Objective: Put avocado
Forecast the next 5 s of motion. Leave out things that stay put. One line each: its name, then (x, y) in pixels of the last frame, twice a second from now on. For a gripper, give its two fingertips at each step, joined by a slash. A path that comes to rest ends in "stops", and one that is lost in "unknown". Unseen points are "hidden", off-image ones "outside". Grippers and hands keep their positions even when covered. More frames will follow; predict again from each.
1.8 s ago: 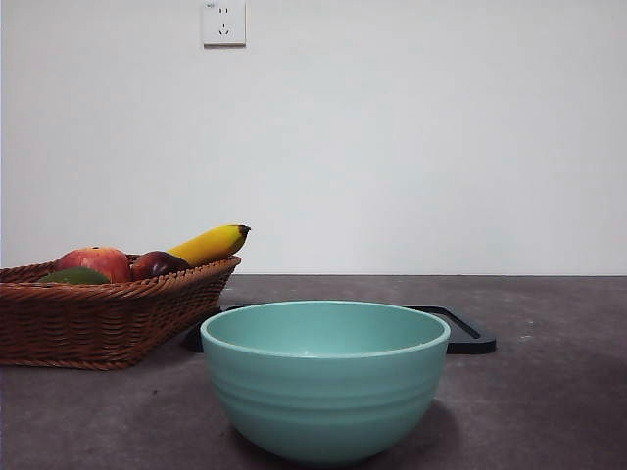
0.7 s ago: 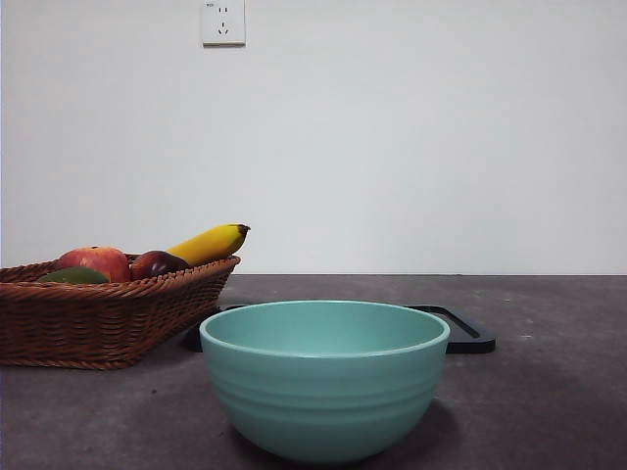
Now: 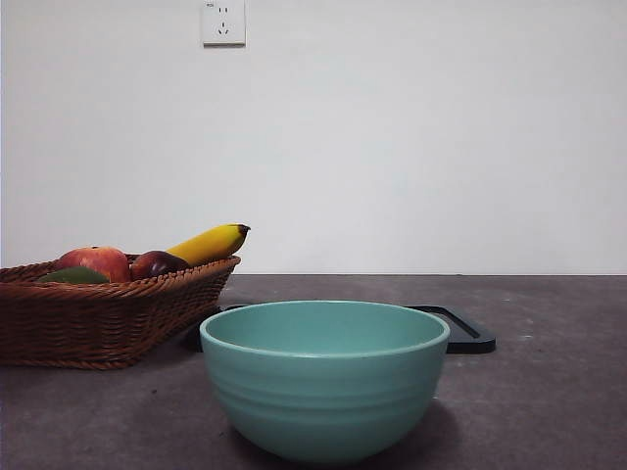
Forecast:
green avocado: (74, 295) (74, 295) (74, 295) (74, 295) (74, 295) (74, 295) (73, 295) (67, 295) (60, 284) (131, 162) (236, 159)
left gripper: outside outside outside outside outside (17, 222)/(103, 205) (28, 286)/(110, 282) (32, 312)/(101, 311) (41, 294)/(96, 297) (112, 157)/(167, 154) (213, 157)/(278, 147)

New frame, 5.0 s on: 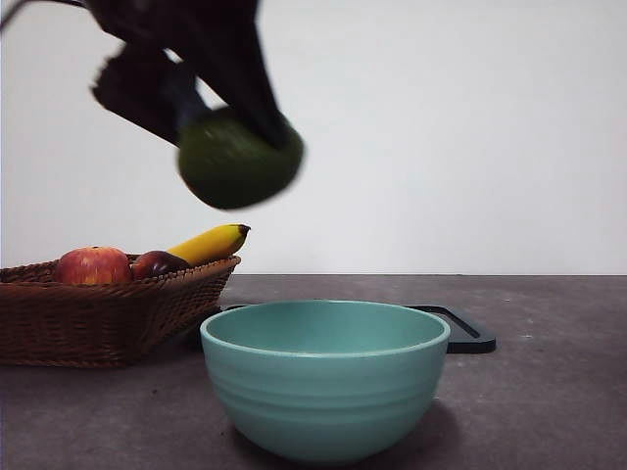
green avocado: (240, 159) (306, 303) (335, 359) (341, 365) (341, 365) (341, 365) (341, 365) (341, 365) (326, 364) (326, 258) (350, 250)
teal bowl: (325, 379) (325, 379) (325, 379) (325, 379) (325, 379) (325, 379) (325, 379) (325, 379) (312, 379) (318, 269) (345, 253)
left gripper: (218, 157)/(282, 147) (284, 304)/(353, 307) (304, 356)/(381, 364) (295, 213)/(359, 186) (127, 71)/(180, 27) outside outside outside outside outside outside
right gripper: outside outside outside outside outside (454, 105)/(514, 172) (381, 244)/(439, 269) (358, 327)/(389, 327) (361, 341)/(372, 337) (370, 244)/(379, 243) (388, 239)/(394, 239)

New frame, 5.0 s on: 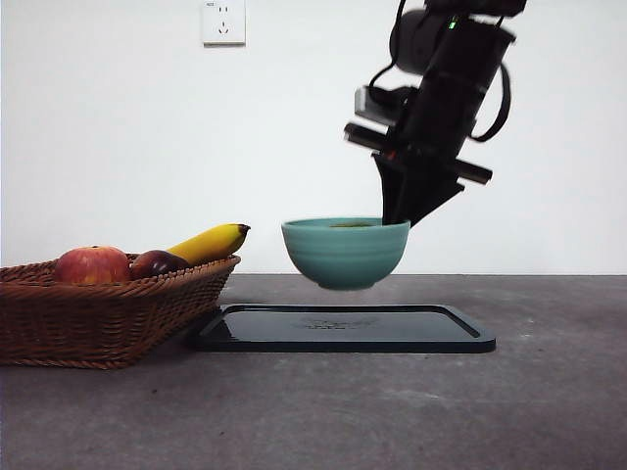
green avocado: (351, 249) (341, 287) (340, 293) stops
teal bowl: (346, 252) (337, 291) (336, 297) stops
right gripper: (388, 238)/(395, 237) (379, 277)/(386, 276) (373, 225)/(401, 230) (454, 5)/(483, 14) outside outside outside outside outside outside outside

